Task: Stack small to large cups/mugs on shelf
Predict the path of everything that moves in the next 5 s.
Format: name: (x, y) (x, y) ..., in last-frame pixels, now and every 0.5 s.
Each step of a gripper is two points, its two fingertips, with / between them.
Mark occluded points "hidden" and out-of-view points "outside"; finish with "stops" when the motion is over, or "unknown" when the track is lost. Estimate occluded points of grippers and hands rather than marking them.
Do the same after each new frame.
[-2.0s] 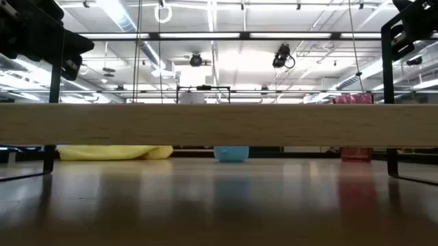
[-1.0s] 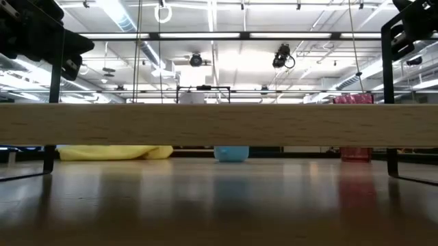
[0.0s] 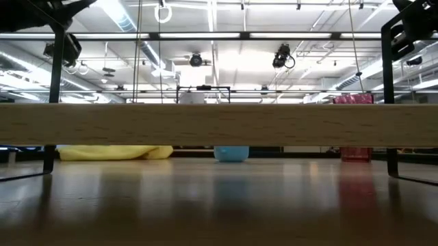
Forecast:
robot's left gripper: outside outside outside outside (167, 16)/(169, 13) (204, 80)/(208, 77) (214, 110)/(219, 108) (218, 116)/(224, 114) (213, 130)/(220, 128) (216, 131)/(219, 130) (216, 130)/(216, 130)
robot's right gripper: outside/(394, 3) outside outside outside outside outside outside/(366, 1) outside/(364, 7) outside/(363, 10) stops

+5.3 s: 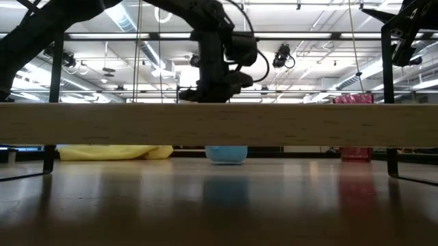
robot's left gripper: (215, 126)/(215, 126) (214, 111)/(214, 111) (213, 110)/(213, 110) (211, 116)/(212, 116) (209, 123)/(212, 123) (209, 123)/(212, 123) (206, 116)/(217, 116) (202, 77)/(213, 72) (187, 44)/(194, 38) (172, 38)/(177, 33) (172, 38)/(177, 33)
robot's right gripper: outside/(363, 11) outside/(361, 8) outside/(359, 16) (370, 5)/(370, 19) (397, 24)/(399, 33) (404, 24)/(406, 34) (417, 22)/(418, 33) outside outside outside outside

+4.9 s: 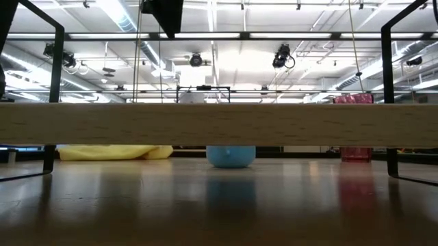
clear glass mug: hidden hidden hidden hidden hidden hidden (283, 4) (260, 6) (261, 2) (237, 23) (229, 45)
robot's left gripper: (172, 38)/(177, 33) (172, 38)/(177, 33) (170, 38)/(175, 33) (161, 29)/(164, 25) (155, 16)/(158, 11) (153, 11)/(155, 5) (149, 1)/outside (152, 1)/outside (131, 27)/(134, 25) (90, 50)/(93, 49) (94, 53)/(97, 52)
robot's right gripper: outside outside outside outside outside outside (284, 3)/(284, 3) outside outside (237, 16)/(237, 16) (234, 32)/(234, 32)

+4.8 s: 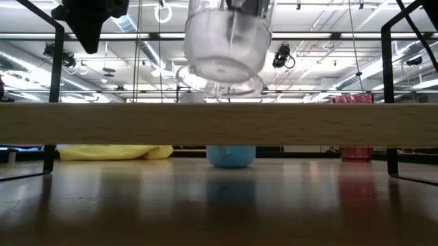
clear glass mug: (227, 38) (233, 55) (228, 62) (225, 66) (225, 66) (225, 66) (225, 66) (225, 66) (225, 66) (218, 67) (184, 50)
robot's left gripper: (90, 53)/(94, 52) (94, 53)/(97, 52) (95, 53)/(98, 52) (104, 51)/(108, 48) (150, 4)/outside outside (181, 40)/(187, 26) (193, 49)/(204, 31) (197, 67)/(209, 51) (197, 83)/(206, 74) (178, 70)/(179, 70)
robot's right gripper: (236, 31)/(236, 31) (238, 54)/(238, 54) (235, 60)/(236, 62) (228, 37)/(231, 46) outside (401, 8)/(403, 14) outside outside outside stops

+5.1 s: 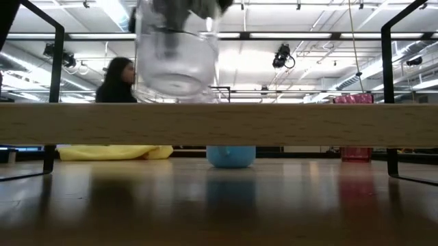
clear glass mug: (177, 46) (119, 35) (115, 38) (120, 61) (122, 64) (109, 64) (94, 60) (79, 56) (70, 53) stops
robot's left gripper: (170, 58)/(171, 58) (124, 37)/(124, 37) (114, 38)/(114, 38) (115, 62)/(115, 62) (111, 63)/(111, 63) (96, 73)/(97, 73) (69, 58)/(69, 58) (70, 57)/(72, 55) (70, 57)/(72, 54) (88, 25)/(94, 19) outside

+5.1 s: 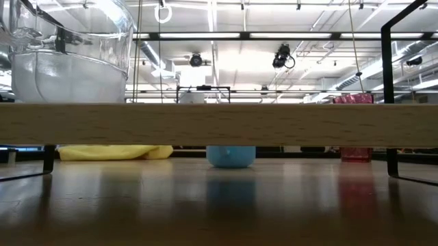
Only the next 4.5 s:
blue mug: (231, 139) (231, 139) (231, 139) (231, 139) (231, 139) (231, 129) (230, 87) (238, 68) (246, 50) (255, 39)
robot's right gripper: outside (289, 22)/(293, 28) (257, 82)/(261, 87) (237, 99)/(243, 104) (235, 115)/(241, 118) (238, 117)/(239, 117) (241, 58)/(241, 59) outside (263, 5)/(263, 5) (263, 27)/(263, 28)

